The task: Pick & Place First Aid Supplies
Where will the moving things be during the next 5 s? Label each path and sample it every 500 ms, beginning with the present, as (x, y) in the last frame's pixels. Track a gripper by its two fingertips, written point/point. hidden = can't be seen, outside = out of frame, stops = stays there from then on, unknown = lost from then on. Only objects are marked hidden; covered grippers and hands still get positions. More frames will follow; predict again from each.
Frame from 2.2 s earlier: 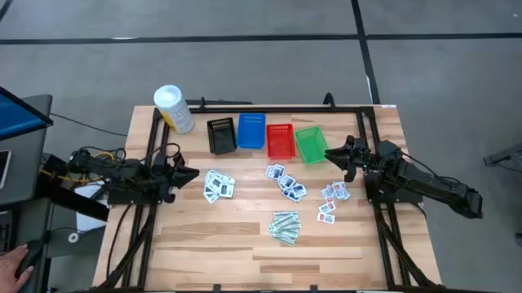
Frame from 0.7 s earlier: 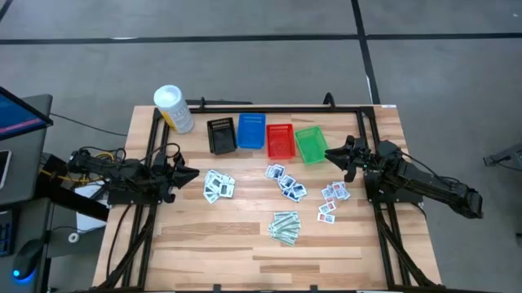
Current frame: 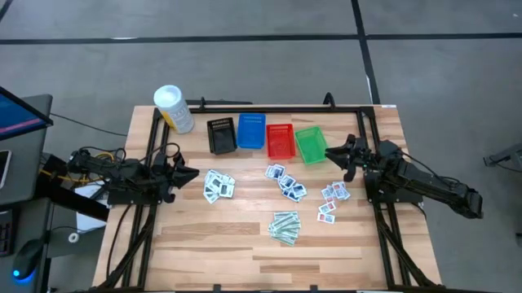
robot's left gripper: (199, 171)/(199, 173) (193, 166)/(193, 167) (196, 165)/(196, 167) (215, 166)/(216, 168) (226, 160)/(226, 162) (225, 172)/(226, 178) (217, 175)/(219, 182) (220, 180)/(221, 187) (224, 181)/(224, 188) stops
robot's right gripper: (325, 153)/(325, 149) (340, 136)/(341, 131) (342, 136)/(342, 131) (318, 139)/(319, 134) (310, 140)/(311, 135) stops

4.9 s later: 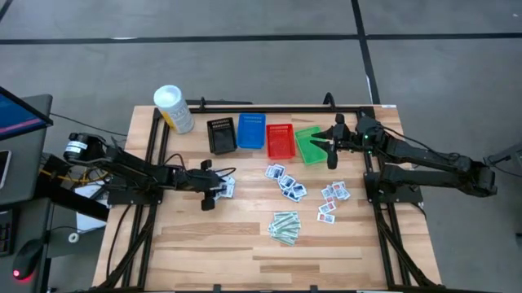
white and black packet: (227, 190) (227, 190) (227, 190) (226, 191) (226, 193) (228, 198) (230, 203) (231, 204) (232, 203) (234, 196) (231, 161)
robot's left gripper: (226, 182)/(226, 189) (226, 185)/(226, 191) (223, 188)/(223, 195) (222, 188)/(221, 195) (222, 191)/(221, 198) (222, 197)/(220, 204) (225, 201)/(223, 207) (226, 202)/(225, 206) (228, 202)/(228, 205) (231, 199)/(230, 202) (227, 157)/(229, 160)

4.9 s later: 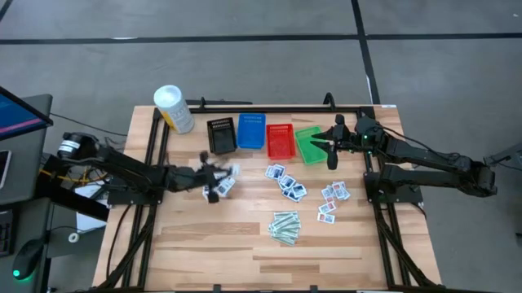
white and black packet: (235, 170) (218, 125) (220, 125) (219, 125) (221, 135) stops
robot's left gripper: (231, 167)/(231, 170) (217, 128)/(219, 131) (219, 127)/(221, 130) (217, 128)/(219, 129) (217, 127)/(220, 130) (215, 126)/(222, 131) (226, 142)/(230, 148) (223, 172)/(225, 180) (215, 180)/(218, 187) stops

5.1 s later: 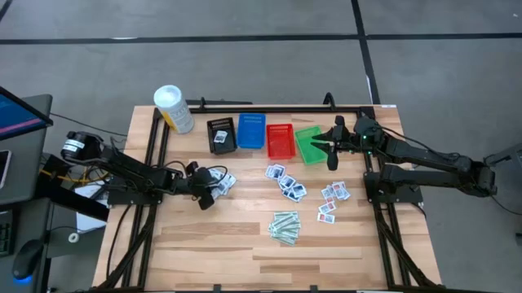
white and black packet: (220, 183) (222, 182) (224, 180) (227, 168) (227, 147) (221, 122) (221, 123) (224, 128) (227, 141) stops
robot's left gripper: (213, 181)/(215, 187) (214, 183)/(215, 186) (218, 183)/(219, 186) (227, 180)/(228, 183) (227, 145)/(228, 148) (220, 125)/(222, 127) (222, 128)/(224, 130) (224, 128)/(227, 131) (223, 127)/(228, 133) (229, 137)/(233, 143) (230, 169)/(231, 176)

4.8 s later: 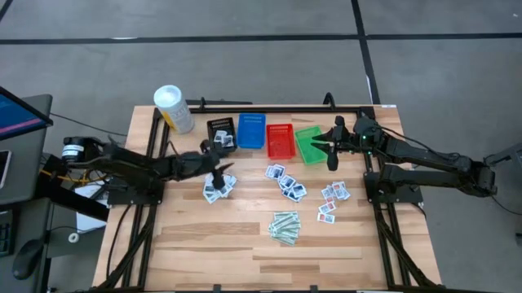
white and black packet: (229, 181) (229, 181) (229, 181) (230, 180) (231, 180) (232, 180) (232, 180) (232, 180) (233, 180) (234, 179) (228, 153)
robot's left gripper: (231, 158)/(234, 165) (226, 179)/(228, 186) (223, 181)/(224, 189) (222, 182)/(224, 188) (224, 183)/(225, 187) (228, 179)/(229, 183) (227, 179)/(228, 183) (224, 184)/(225, 187) (226, 186)/(226, 186) (229, 184)/(229, 184) (223, 146)/(223, 147)

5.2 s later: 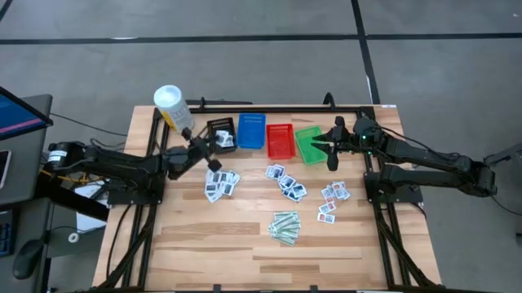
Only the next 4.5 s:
robot's left gripper: (218, 135)/(219, 135) (218, 127)/(219, 128) (219, 128)/(223, 132) (224, 135)/(228, 140) (232, 158)/(234, 165) (231, 183)/(230, 189) stops

